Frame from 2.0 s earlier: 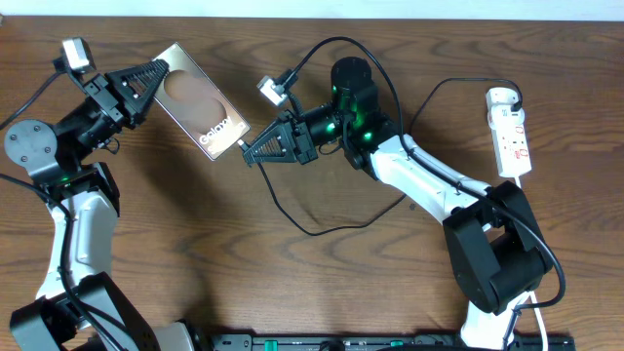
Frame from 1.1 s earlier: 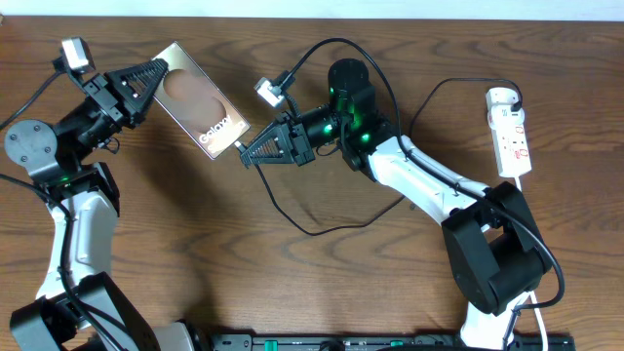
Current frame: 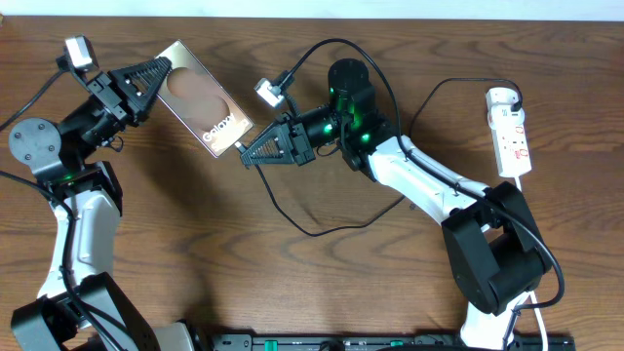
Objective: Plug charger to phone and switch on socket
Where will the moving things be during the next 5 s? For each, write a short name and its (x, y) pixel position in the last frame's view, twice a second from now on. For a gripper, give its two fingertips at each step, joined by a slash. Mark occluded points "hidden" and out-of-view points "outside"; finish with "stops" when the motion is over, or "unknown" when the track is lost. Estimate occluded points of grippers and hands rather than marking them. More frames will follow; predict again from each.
Galaxy smartphone: (205, 99) (204, 97) (203, 95) (202, 94) (202, 94) (200, 90) (201, 90) (207, 99) (189, 101) (168, 104) (158, 115)
black charging cable: (398, 201) (398, 199) (398, 199) (398, 198) (398, 198) (398, 196) (398, 195) (398, 196) (392, 194) (386, 192) (381, 193)
robot's left gripper: (168, 63)/(168, 62) (167, 62)/(167, 61) (166, 61)/(166, 61) (166, 60)/(166, 60) (173, 58)/(172, 58) (171, 57)/(171, 57) (173, 58)/(173, 57) (185, 66)/(185, 66) (186, 69)/(186, 69) (129, 75)/(128, 74) (125, 82)/(124, 82)
robot's right gripper: (243, 158)/(243, 158) (242, 156)/(242, 156) (242, 155)/(242, 155) (242, 155)/(242, 155) (242, 155)/(242, 155) (243, 149)/(243, 149) (242, 147)/(242, 147) (239, 142)/(240, 139) (240, 138)/(242, 133) (264, 122)/(265, 117) (274, 129)/(292, 128)

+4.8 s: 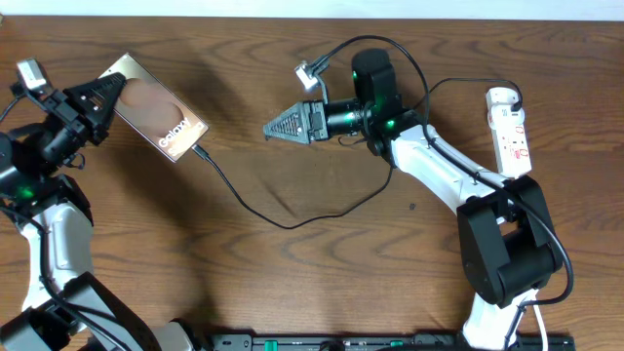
Galaxy smartphone: (152, 107) (166, 128) (192, 171) (206, 187) (213, 188) (218, 187) stops
black charging cable: (380, 190) (382, 197) (397, 214) (409, 220) (415, 218) (418, 216) stops
robot's left gripper: (122, 78)/(121, 78) (139, 105)/(139, 105) (161, 158)/(162, 157) (181, 169)/(181, 168) (184, 174)/(185, 173) (184, 184)/(188, 173) (180, 186)/(186, 173) (160, 164)/(183, 143) (165, 149)/(207, 137) (168, 118)/(216, 111) (178, 108)/(227, 103)
robot's right gripper: (266, 130)/(278, 129) (295, 117)/(327, 114) (318, 101)/(360, 95) (321, 102)/(363, 96) (321, 102)/(363, 96) (321, 102)/(363, 96) (322, 104)/(365, 98) (325, 102)/(368, 96) (335, 99)/(378, 94) (444, 63)/(498, 69) (586, 63)/outside

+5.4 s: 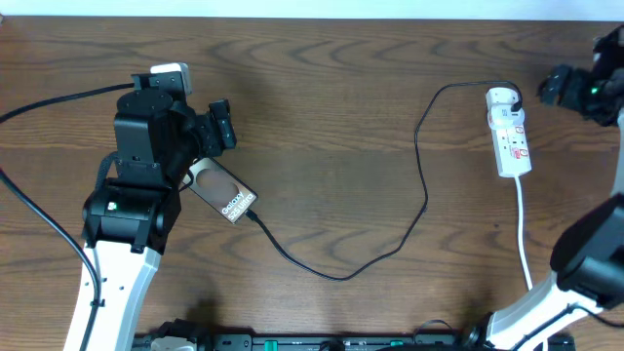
robot's right gripper: (540, 88)/(586, 104) (518, 102)/(558, 116) (494, 106)/(531, 118) (493, 107)/(531, 119) (486, 114)/(522, 127) (482, 113)/(518, 125) (480, 115)/(515, 127) (480, 114)/(516, 128) (501, 108)/(541, 125) (523, 64)/(573, 86) (523, 65)/(572, 87)

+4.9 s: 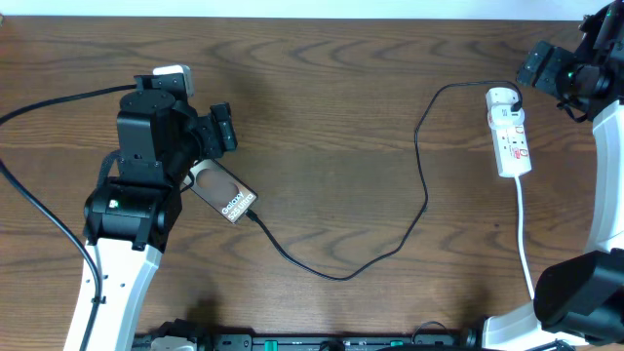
robot's left gripper: (179, 112)/(228, 107) (161, 139)/(213, 136) (160, 172)/(209, 176) (174, 191)/(221, 195) (176, 199)/(222, 201) stops
robot's right gripper: (523, 65)/(572, 87) (523, 65)/(572, 87) (523, 65)/(572, 87) (524, 65)/(572, 87) (524, 65)/(572, 87) (524, 65)/(572, 87) (524, 65)/(572, 87) (521, 56)/(571, 76) (475, 105)/(530, 111) (470, 175)/(524, 181) (464, 196)/(515, 203)

